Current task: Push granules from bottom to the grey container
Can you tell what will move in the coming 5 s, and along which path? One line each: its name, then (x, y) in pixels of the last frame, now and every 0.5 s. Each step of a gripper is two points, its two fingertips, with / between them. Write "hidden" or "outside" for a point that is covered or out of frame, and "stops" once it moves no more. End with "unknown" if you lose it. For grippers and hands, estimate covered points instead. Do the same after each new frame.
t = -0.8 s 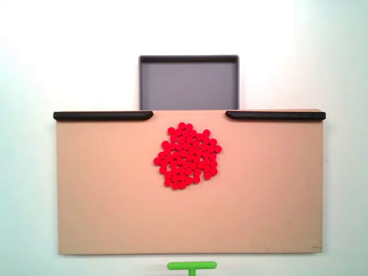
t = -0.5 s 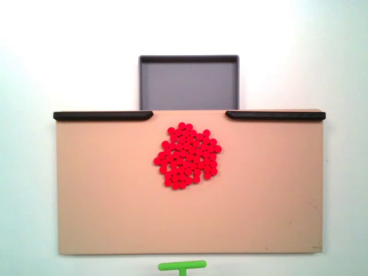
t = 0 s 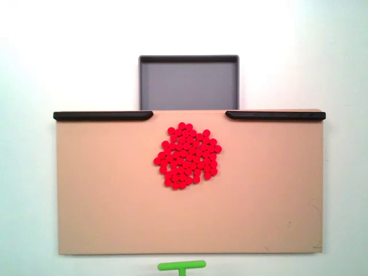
pile of red granules: (187, 156) (187, 156) (187, 156) (187, 156) (187, 156) (187, 156) (187, 156) (187, 156) (187, 156) (187, 152) (186, 147)
green T-shaped pusher: (182, 267) (181, 267) (185, 265) (189, 263) (190, 256) (190, 249) (191, 244) (187, 233) (186, 228) (186, 213) (186, 197)
black robot gripper: outside outside outside outside outside (181, 275)/(201, 275) (182, 264)/(201, 265) (177, 252)/(196, 254) (175, 247)/(195, 248) (177, 232)/(196, 232) (178, 216)/(196, 216)

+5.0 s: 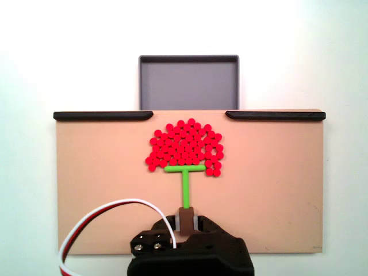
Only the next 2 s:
green T-shaped pusher: (186, 197) (188, 196) (188, 232) (196, 245) (201, 252)
black robot gripper: (178, 216)/(196, 216) (180, 215)/(198, 215) (177, 257)/(201, 257) outside outside

